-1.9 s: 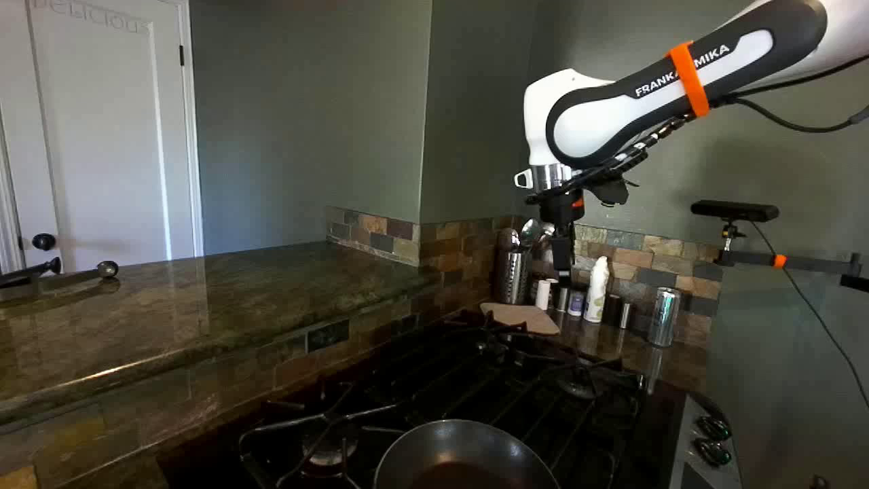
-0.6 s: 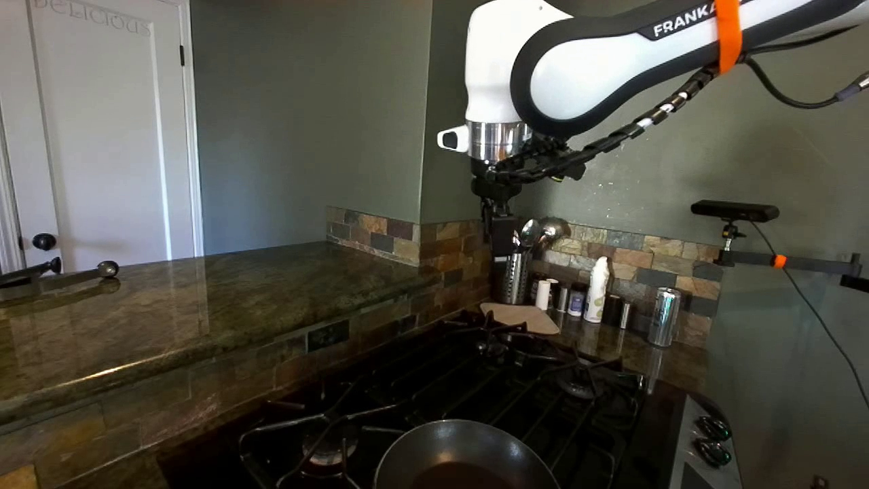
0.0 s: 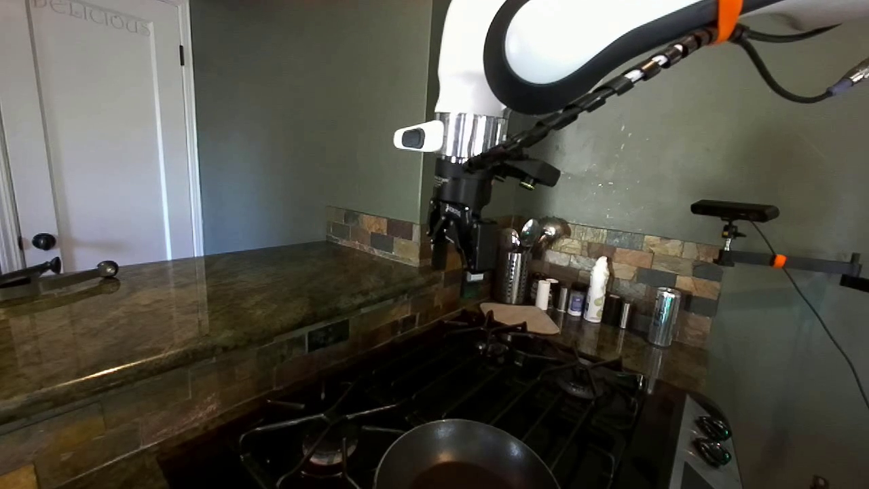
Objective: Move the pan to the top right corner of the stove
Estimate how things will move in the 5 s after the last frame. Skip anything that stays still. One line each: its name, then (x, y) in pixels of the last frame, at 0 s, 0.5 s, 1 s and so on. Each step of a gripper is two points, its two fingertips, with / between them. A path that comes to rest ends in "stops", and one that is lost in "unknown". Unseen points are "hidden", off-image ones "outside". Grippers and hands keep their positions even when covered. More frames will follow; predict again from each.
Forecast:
gripper: (440, 270)/(468, 295) (432, 275)/(463, 300) (389, 287)/(431, 315) (346, 344)/(387, 376) (333, 393)/(361, 433) (335, 413)/(357, 465) (329, 412)/(348, 470) (309, 438)/outside outside outside outside

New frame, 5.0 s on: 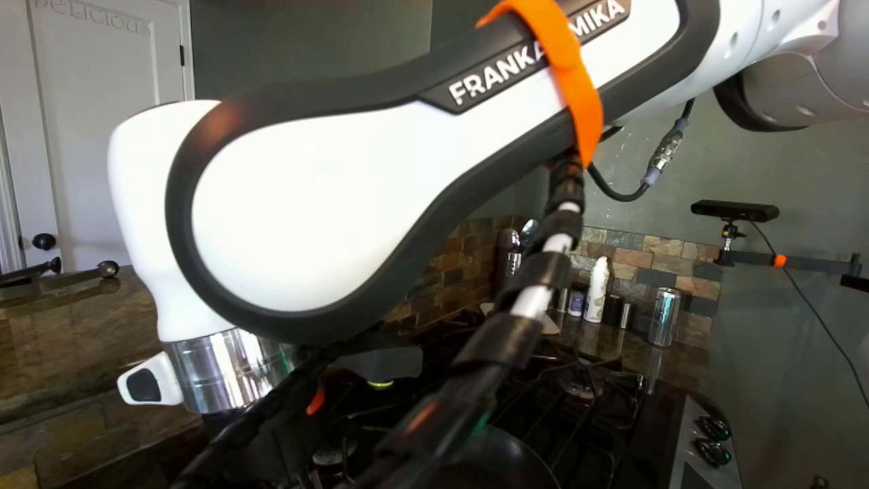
black frying pan: (459, 484) (460, 484) (475, 487) (481, 488) (476, 466) (458, 441) (422, 424) (395, 415) (373, 410) (356, 403) (337, 398)
gripper: outside outside outside outside outside (362, 445)/(377, 460) (333, 432)/(348, 444) (307, 426)/(322, 437) (284, 423)/(298, 434) (269, 419)/(283, 429) (245, 426)/(259, 436)

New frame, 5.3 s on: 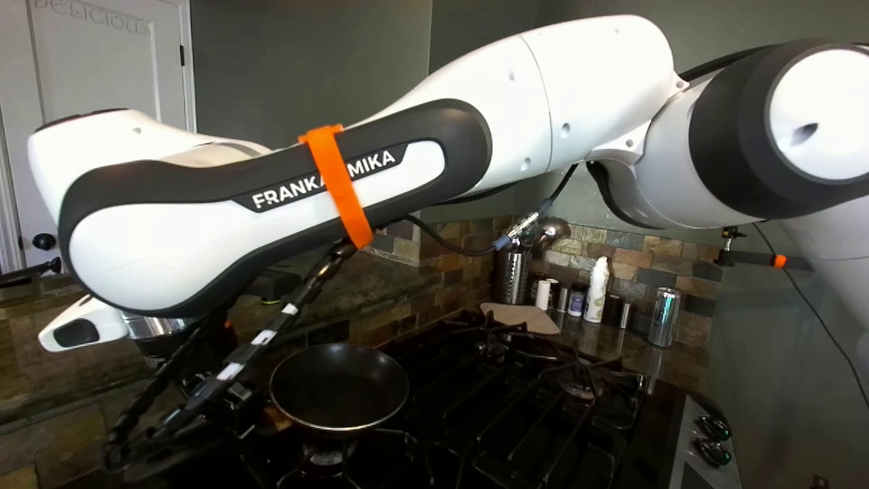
black frying pan: (323, 397) (311, 399) (303, 401) stops
gripper: (234, 432)/(250, 441) (220, 440)/(237, 447) (214, 448)/(231, 454) (204, 445)/(234, 456) (194, 438)/(242, 455) (194, 420)/(240, 440) (199, 393)/(241, 416) (277, 362)/(300, 389) (363, 330)/(379, 362) (387, 296)/(406, 335) (366, 282)/(378, 328)

